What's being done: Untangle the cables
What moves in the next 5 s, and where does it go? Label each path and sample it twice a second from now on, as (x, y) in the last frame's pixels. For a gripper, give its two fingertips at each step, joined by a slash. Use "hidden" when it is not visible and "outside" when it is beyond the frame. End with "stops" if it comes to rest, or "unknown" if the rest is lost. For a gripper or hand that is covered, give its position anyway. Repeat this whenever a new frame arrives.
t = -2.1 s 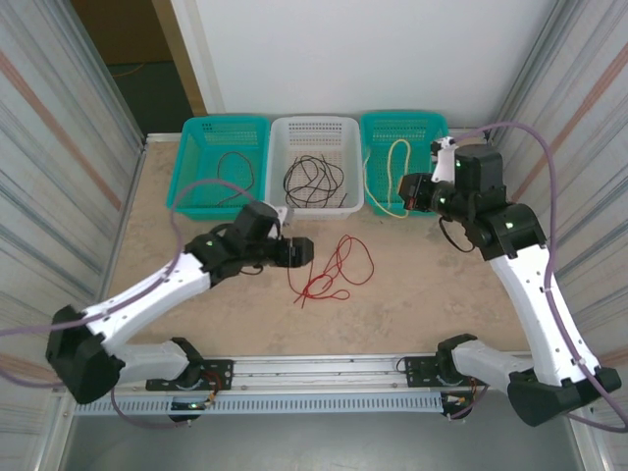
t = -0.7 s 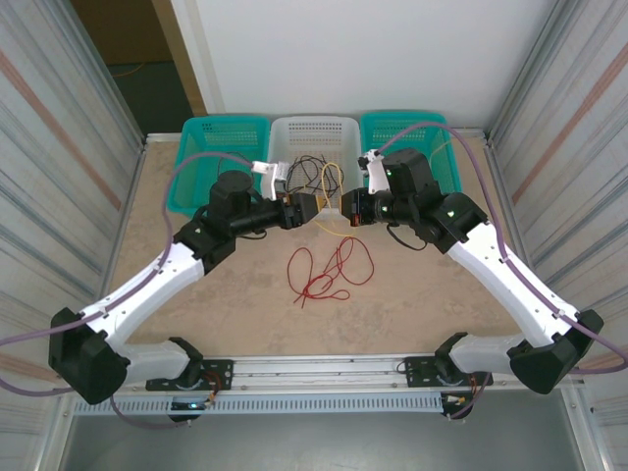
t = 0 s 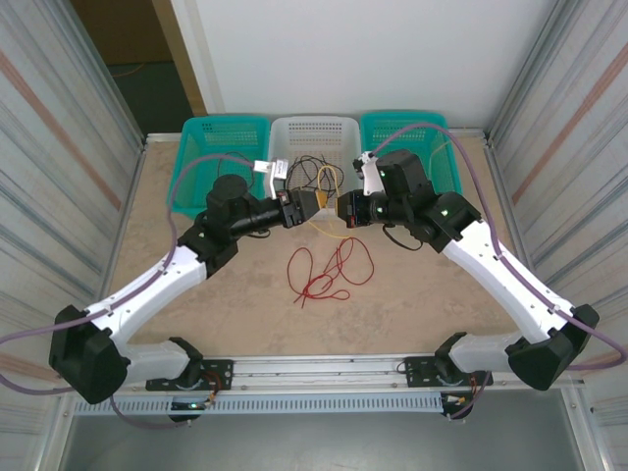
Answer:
yellow cable: (331, 203) (333, 207) (331, 208) (337, 206) (350, 201) (354, 197) (334, 191) (326, 192) (331, 179) (346, 152) (381, 116)
robot's left gripper: (319, 198)/(326, 199) (318, 207)/(319, 207) (316, 205)/(326, 207) (317, 209)/(317, 209) (316, 235)/(317, 236) (285, 216)/(301, 215) (307, 208)/(319, 201) (313, 203)/(319, 197) (312, 194)/(313, 194) (303, 197)/(305, 193) (295, 206)/(307, 200)
robot's right gripper: (337, 205)/(338, 205) (343, 209)/(343, 209) (340, 211)/(340, 211) (346, 212)/(346, 212) (373, 205)/(374, 205) (379, 194)/(379, 194) (356, 189)/(356, 189) (347, 189)/(347, 189) (369, 179)/(369, 179) (376, 164)/(376, 165) (415, 108)/(415, 109)

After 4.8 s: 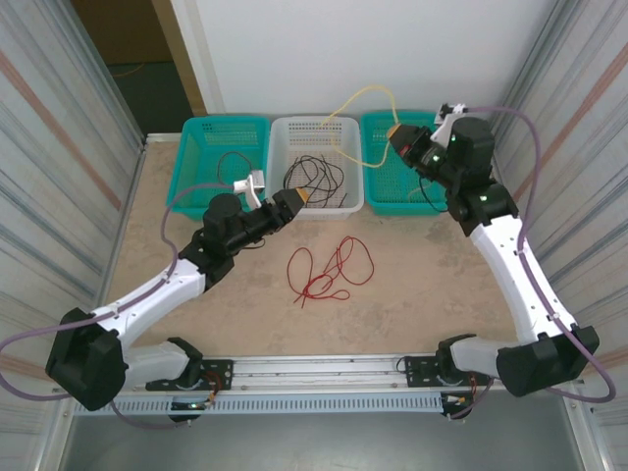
yellow cable: (365, 125) (405, 104) (399, 138) (386, 175) (387, 174) (388, 173) (394, 175) stops
red cable: (307, 278) (307, 278) (307, 278) (307, 278) (307, 278) (307, 278) (307, 278) (307, 278) (307, 278) (310, 267) (308, 255)
red cable: (332, 274) (332, 274) (332, 274) (332, 274) (332, 274) (332, 274) (332, 274) (332, 274) (332, 274) (335, 261) (336, 245)
robot's left gripper: (299, 204)/(307, 196) (283, 218)/(300, 212) (279, 228)/(296, 222) (279, 234)/(297, 228) (280, 237)/(299, 231) (279, 239)/(297, 233) (277, 238)/(296, 232) (279, 238)/(298, 232) (282, 238)/(300, 231) (286, 232)/(300, 227) (294, 234)/(310, 230)
robot's right gripper: (393, 131)/(393, 132) (432, 107)/(432, 108) (422, 141)/(422, 142) (424, 156)/(432, 165) (381, 167)/(397, 174) (401, 184)/(416, 190) (417, 181)/(430, 188) (367, 198)/(388, 203) (345, 249)/(354, 250) (343, 224)/(344, 224) (349, 210)/(350, 210)

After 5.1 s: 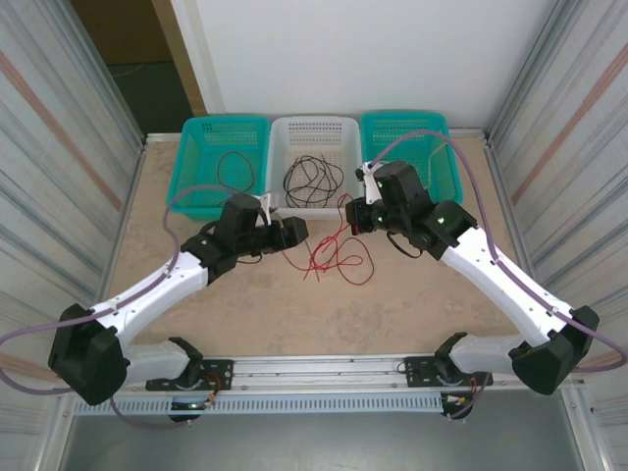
short red cable: (352, 261) (352, 261) (352, 261) (351, 261) (351, 261) (350, 260) (350, 260) (349, 259) (347, 251) (341, 243) (339, 241)
red cable: (308, 252) (305, 255) (290, 258) (274, 259) (268, 264) (265, 274) stops
red cable: (337, 241) (332, 245) (323, 268) (324, 281) (318, 275) (301, 267) stops
robot's left gripper: (293, 236)/(309, 231) (291, 239)/(302, 235) (271, 224)/(271, 223) (224, 225)/(225, 225) (224, 238)/(225, 238) (233, 252)/(246, 246) (228, 238)/(245, 230) (230, 229)/(247, 222) (259, 220)/(276, 216) (306, 224)/(318, 225) (319, 230)/(323, 231)
robot's right gripper: (348, 209)/(349, 209) (340, 216)/(340, 216) (341, 239)/(341, 239) (362, 261)/(363, 261) (354, 261)/(365, 262) (351, 240)/(370, 241) (336, 254)/(348, 254) (333, 257)/(336, 256) (334, 246)/(334, 246) (330, 232)/(330, 232) (327, 232)/(328, 232)

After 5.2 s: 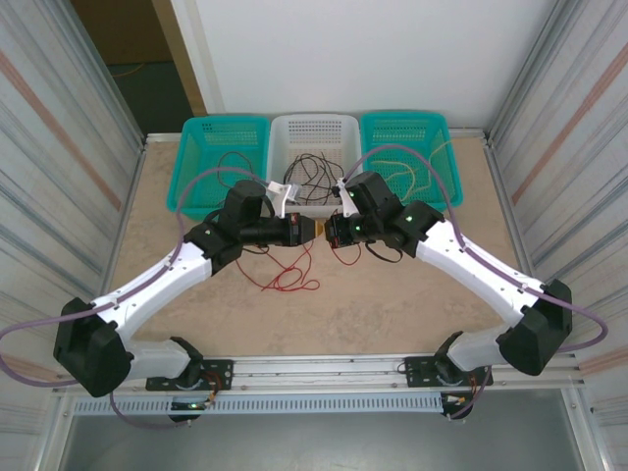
short red cable: (339, 241) (270, 218) (236, 214) (202, 176) (229, 120) (225, 158) (224, 173) stops
red cable: (268, 270) (268, 270) (268, 270) (268, 270) (268, 270) (268, 270) (268, 270) (268, 270) (268, 270) (275, 273) (280, 266)
red cable: (301, 267) (301, 267) (301, 267) (301, 267) (301, 267) (301, 267) (301, 267) (301, 267) (301, 267) (304, 261) (300, 233)
robot's left gripper: (321, 230)/(322, 230) (227, 178)/(228, 178) (176, 173)/(176, 172) (165, 117)/(166, 117) (163, 61)/(163, 61) (195, 101)/(208, 91) (238, 167)/(259, 158) (240, 246)/(256, 240) (247, 253)/(262, 247) (250, 251)/(267, 244) (275, 231)/(297, 232)
robot's right gripper: (327, 231)/(327, 231) (311, 258)/(312, 258) (313, 232)/(314, 231) (336, 214)/(354, 210) (332, 218)/(347, 215) (332, 223)/(347, 220) (335, 211)/(351, 212) (315, 234)/(332, 233) (304, 249)/(318, 250) (304, 242)/(305, 242) (297, 209)/(297, 209)

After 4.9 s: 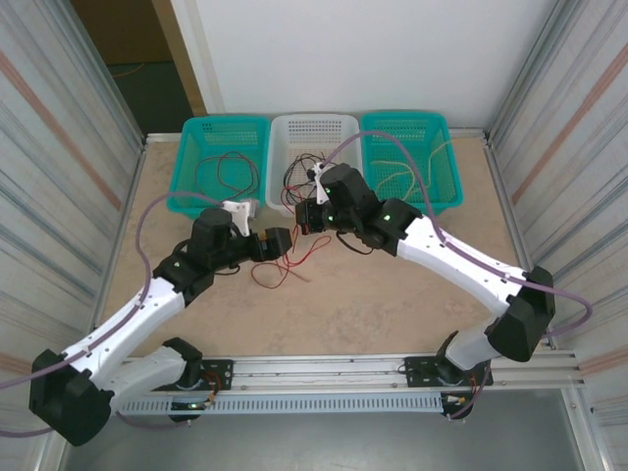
red cable: (280, 266) (283, 264) (290, 262) (298, 260) (306, 258) (297, 250) (293, 248) (291, 248) (289, 244) (319, 210) (301, 160)
red cable: (299, 234) (301, 231) (297, 225) (293, 219) (289, 214) (273, 210) (264, 209) (261, 211) (252, 211) (240, 220) (246, 238)
robot's left gripper: (270, 236)/(293, 236) (293, 225)/(302, 226) (300, 224)/(309, 226) (307, 224)/(307, 225) (282, 209)/(283, 209) (264, 208)/(265, 208) (257, 206)/(257, 205) (255, 211)/(255, 210) (253, 212)/(253, 211) (222, 227)/(222, 227) (236, 235)/(237, 234)
robot's right gripper: (297, 212)/(297, 212) (300, 209)/(300, 209) (304, 207)/(305, 207) (306, 204)/(306, 204) (303, 220)/(326, 214) (301, 252)/(320, 246) (297, 254)/(306, 251) (298, 254)/(314, 251) (303, 254)/(303, 254) (355, 218)/(355, 218) (327, 153)/(327, 153)

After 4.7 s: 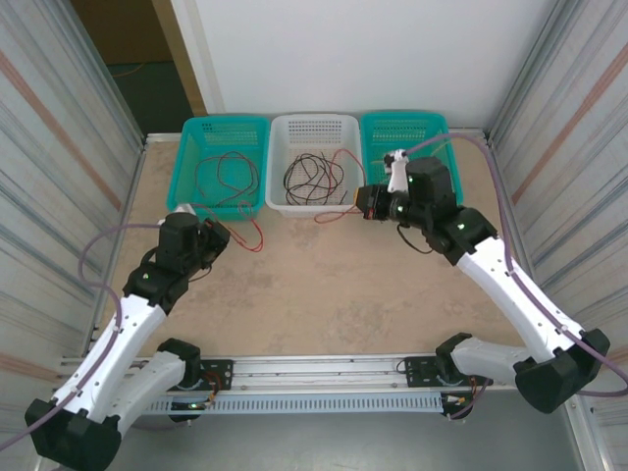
red cable: (339, 190) (276, 140) (251, 167) (234, 184) stops
red cable: (237, 226) (252, 246) (255, 252) (262, 244) (277, 213) (292, 208) (302, 212) (312, 217) (308, 211) (295, 198) (287, 190)
robot's left gripper: (226, 230)/(226, 229) (246, 247)/(246, 247) (251, 257)/(252, 257) (254, 247)/(255, 247) (274, 213)/(274, 213) (281, 207)/(282, 207) (261, 217)/(281, 211) (275, 219)/(290, 210) (284, 219)/(294, 211) (289, 215)/(290, 215) (222, 139)/(223, 138)
robot's right gripper: (356, 194)/(357, 194) (292, 136)/(292, 136) (248, 140)/(253, 141) (259, 174)/(277, 175) (292, 216)/(312, 211) (313, 209)/(314, 209) (334, 197)/(335, 197) (332, 200)/(332, 200) (317, 213)/(317, 213) (312, 214)/(313, 214) (359, 190)/(378, 191)

